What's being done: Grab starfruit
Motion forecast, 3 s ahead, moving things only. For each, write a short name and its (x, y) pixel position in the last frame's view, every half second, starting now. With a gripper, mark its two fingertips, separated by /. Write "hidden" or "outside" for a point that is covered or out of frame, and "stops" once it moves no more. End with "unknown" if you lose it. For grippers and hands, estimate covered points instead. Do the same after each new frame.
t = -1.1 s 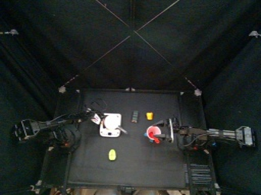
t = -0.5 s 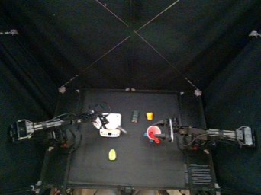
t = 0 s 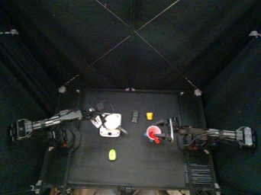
robot's left gripper: (106, 118)/(109, 123) (107, 128)/(111, 134) (107, 143)/(113, 149) (110, 154)/(116, 157) (109, 156)/(116, 159) stops

